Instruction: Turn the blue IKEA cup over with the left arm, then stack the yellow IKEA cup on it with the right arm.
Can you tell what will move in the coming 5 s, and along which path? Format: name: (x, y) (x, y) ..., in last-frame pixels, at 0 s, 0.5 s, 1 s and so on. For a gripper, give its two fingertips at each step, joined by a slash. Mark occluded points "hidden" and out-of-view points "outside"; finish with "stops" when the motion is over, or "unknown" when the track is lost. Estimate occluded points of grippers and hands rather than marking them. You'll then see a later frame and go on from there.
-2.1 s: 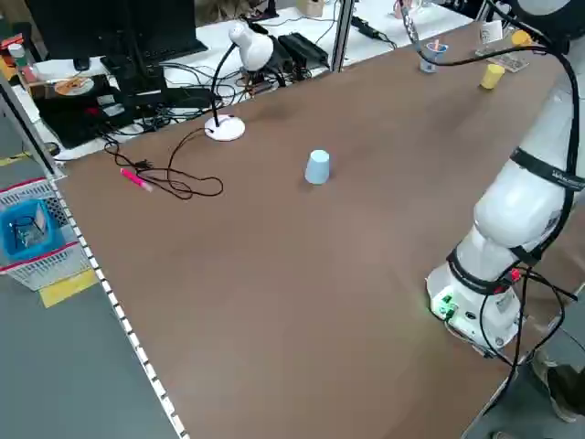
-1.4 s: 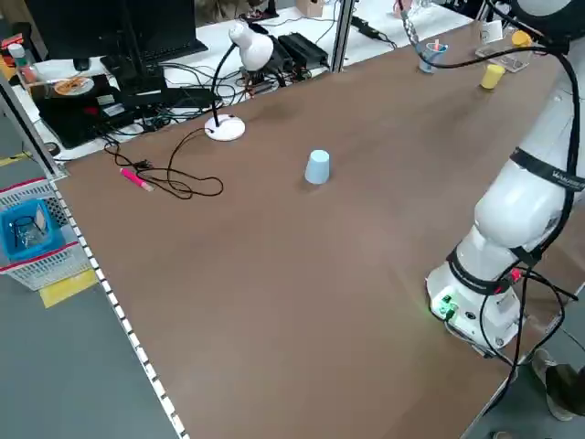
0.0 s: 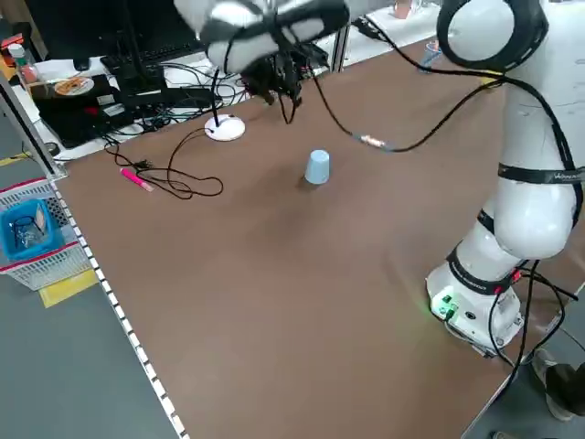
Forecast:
light blue plastic cup: (317, 167) (317, 167) (317, 167) (317, 167) (317, 167) (317, 167) (317, 167) (315, 151) (312, 132) (310, 112) (328, 82)
left gripper: (270, 102)/(298, 103) (282, 121)/(304, 128) (295, 139)/(310, 152) (307, 154)/(317, 173) (314, 157)/(323, 177) (317, 158)/(325, 177) (318, 161)/(325, 176) (315, 145)/(323, 161) (312, 125)/(321, 142) (309, 104)/(319, 123) (322, 73)/(337, 91)

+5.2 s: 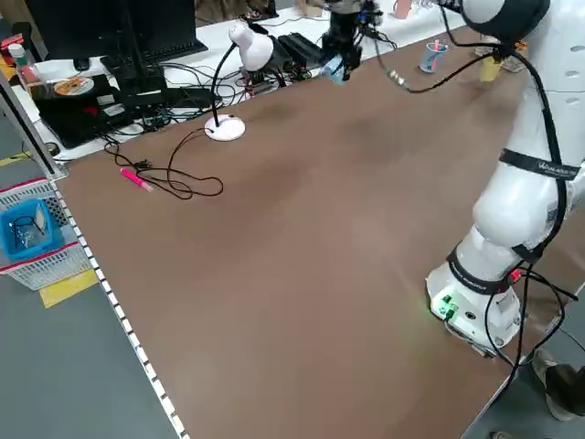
light blue plastic cup: (335, 69) (366, 76) (397, 83) (424, 91) (430, 107) (430, 112) (431, 116) (434, 119) stops
yellow plastic cup: (491, 69) (491, 63) (491, 57) (491, 52) stops
left gripper: (327, 60)/(344, 79) (363, 66)/(371, 85) (399, 71)/(399, 92) (429, 79)/(422, 100) (434, 97)/(427, 113) (435, 102)/(430, 118) (437, 107)/(433, 122) (438, 108)/(435, 123) (439, 108)/(436, 123) (441, 105)/(441, 125) (442, 92)/(445, 112)
right gripper: (495, 60)/(500, 62) (496, 54)/(500, 56) (496, 48)/(501, 50) (497, 43)/(501, 45) (497, 44)/(502, 46) (497, 43)/(502, 45) (497, 42)/(502, 44) stops

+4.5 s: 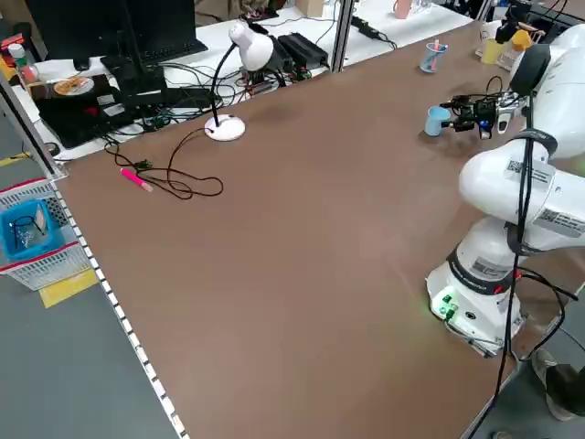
yellow plastic cup: (492, 51) (491, 48) hidden hidden hidden (445, 80) (445, 87) (446, 93) (446, 99) (444, 105) (442, 111)
left gripper: (441, 105)/(441, 125) (442, 92)/(445, 112) (420, 75)/(423, 98) (398, 57)/(402, 83) (367, 48)/(381, 70) (329, 43)/(361, 58) (328, 36)/(358, 43) (326, 28)/(356, 28) (324, 21)/(353, 14) (323, 16)/(351, 9) (321, 11)/(350, 5)
right gripper: (497, 42)/(502, 44) (495, 38)/(500, 40) (486, 41)/(490, 43) (476, 43)/(480, 45) (464, 54)/(469, 56) (452, 70)/(456, 72) (452, 77)/(456, 79) (452, 84)/(456, 86) (452, 91)/(456, 93) (449, 94)/(457, 95) (446, 97)/(457, 97)

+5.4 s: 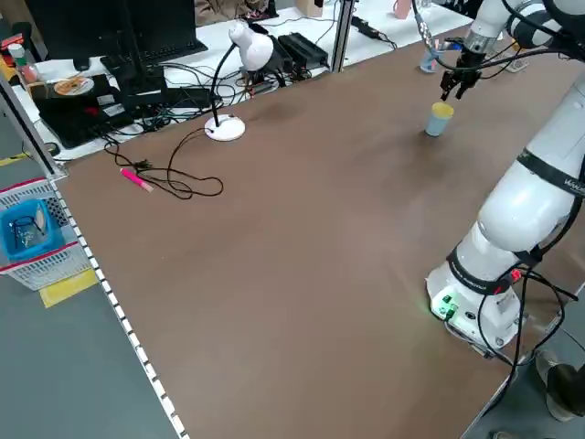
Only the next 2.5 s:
right gripper: (443, 100)/(458, 99) (440, 70)/(457, 72) outside outside outside outside

